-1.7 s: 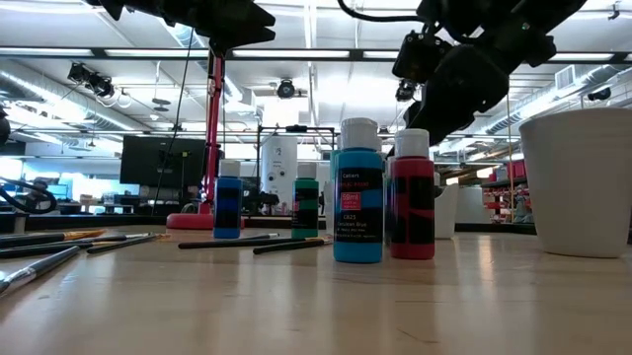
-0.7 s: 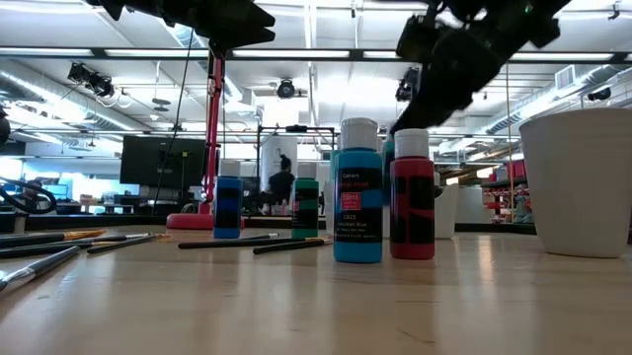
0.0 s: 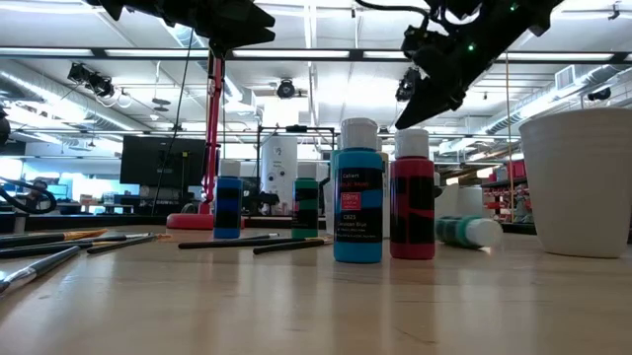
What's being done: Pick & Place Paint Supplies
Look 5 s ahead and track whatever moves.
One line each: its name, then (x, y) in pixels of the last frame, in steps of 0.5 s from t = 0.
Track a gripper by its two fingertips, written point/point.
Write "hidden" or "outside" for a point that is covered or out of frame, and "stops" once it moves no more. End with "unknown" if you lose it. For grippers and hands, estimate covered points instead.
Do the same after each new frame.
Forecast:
teal paint bottle: (468, 232) (475, 232) (482, 232) (462, 232) (455, 232) (467, 232) (475, 232) (467, 232) stops
bright green paint bottle: hidden hidden hidden hidden (401, 141) (401, 154) hidden hidden hidden hidden hidden
robot's right gripper: (397, 127)/(398, 128) (405, 112)/(397, 114) (410, 107)/(393, 118) (411, 165)/(394, 169) (406, 140)/(398, 144) (399, 114)/(400, 113) (394, 149)/(401, 150) (400, 165)/(408, 165) (397, 164)/(406, 163) (388, 153)/(396, 151) (359, 90)/(359, 101)

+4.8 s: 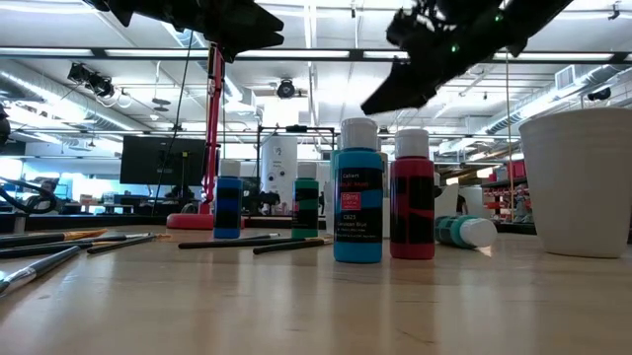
red paint bottle: hidden hidden hidden hidden (421, 150) (430, 179) (429, 199) stops
robot's right gripper: (361, 108)/(364, 112) (360, 113)/(358, 127) (359, 162)/(359, 168) (363, 135)/(364, 141) (413, 128)/(419, 129) (418, 164)/(424, 165) (416, 182)/(424, 182) (403, 150)/(411, 154) (393, 87)/(397, 96) (404, 33)/(392, 55) (400, 67)/(378, 94)

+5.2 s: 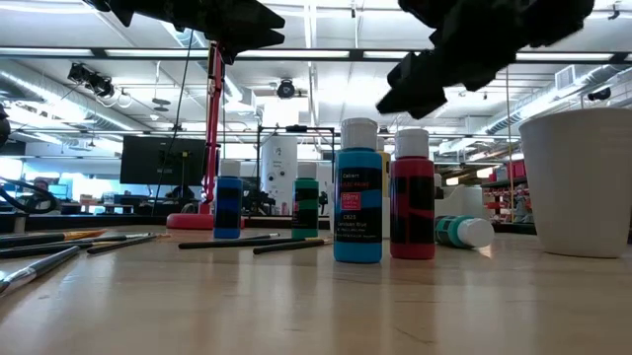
red paint bottle: (426, 202) (426, 202) (426, 202) (426, 202) (430, 201) (436, 201) stops
crimson paint bottle: (412, 195) (402, 169) (393, 143) (389, 128) (406, 157) (420, 177) (426, 186) (421, 196) (416, 201) stops
robot's right gripper: (401, 94)/(379, 111) (411, 145)/(389, 155) (399, 151)/(386, 157) (383, 79)/(377, 85) (401, 140)/(402, 141) (412, 154)/(413, 155) (418, 159)/(420, 160) (410, 175)/(412, 175) (405, 184)/(408, 182) (402, 183)/(406, 180) (386, 134)/(389, 134)

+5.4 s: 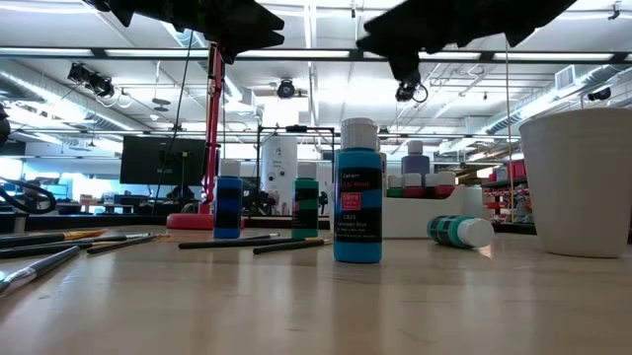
cerulean blue paint bottle: (358, 192) (358, 192) (358, 192) (359, 192) (359, 150) (404, 121) (423, 173) (425, 195) (425, 202) stops
robot's left gripper: (283, 39)/(283, 25) (283, 39)/(283, 25) (283, 39)/(283, 25) (283, 40)/(282, 26) (283, 40)/(282, 26) (283, 40)/(282, 26) (283, 40)/(282, 26) (283, 40)/(283, 26) (283, 43)/(283, 28) (306, 109)/(308, 99) (313, 163)/(317, 156)
robot's right gripper: (366, 28)/(357, 44) (360, 27)/(339, 54) (363, 103)/(336, 128) (358, 120)/(339, 136) (359, 93)/(344, 103) (408, 70)/(406, 72) (420, 155)/(420, 153) (424, 173)/(425, 171) (397, 132)/(400, 131) (387, 101)/(386, 107) (390, 102)/(387, 108)

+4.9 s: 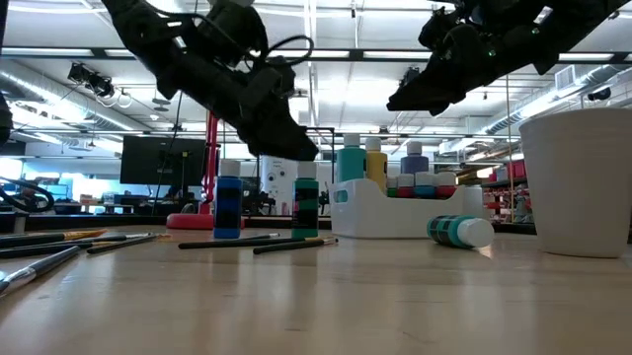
dark green paint bottle: (305, 201) (304, 201) (302, 201) (305, 201) (321, 183) (361, 138) (357, 179) (360, 192) (361, 200) stops
robot's left gripper: (313, 159)/(317, 152) (309, 166)/(315, 160) (305, 171)/(311, 165) (309, 183)/(315, 178) (322, 166)/(327, 161) (360, 92)/(367, 85) (352, 158)/(361, 155) (359, 180)/(369, 178) (359, 176)/(369, 175) (358, 155)/(371, 152) (304, 80)/(310, 71)
robot's right gripper: (389, 101)/(387, 107) (396, 114)/(393, 119) (396, 114)/(393, 119) (397, 114)/(394, 119) (397, 115)/(394, 119) (398, 127)/(398, 129) (402, 134)/(402, 135) (401, 133)/(402, 135) (404, 137)/(405, 139) (403, 136)/(404, 137) (399, 127)/(399, 131)

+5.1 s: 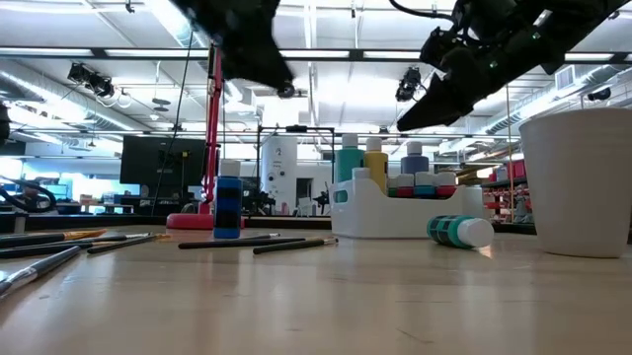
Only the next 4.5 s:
dark blue paint bottle: (228, 200) (228, 200) (227, 200) (227, 200) (227, 200) (255, 178) (328, 116) (372, 121) (380, 155) (379, 175)
robot's left gripper: (285, 88)/(291, 78) (244, 144)/(249, 140) (257, 139)/(261, 138) (231, 162)/(240, 161) (233, 171)/(242, 170) (236, 171)/(242, 170) (328, 72)/(335, 64) (369, 94)/(376, 88) (371, 147)/(378, 146) (368, 151)/(374, 151)
robot's right gripper: (398, 125)/(398, 128) (395, 120)/(395, 124) (393, 116)/(393, 121) (393, 116)/(393, 121) (393, 115)/(392, 120) (393, 115)/(392, 120) (394, 117)/(394, 121) (426, 126)/(428, 128) stops

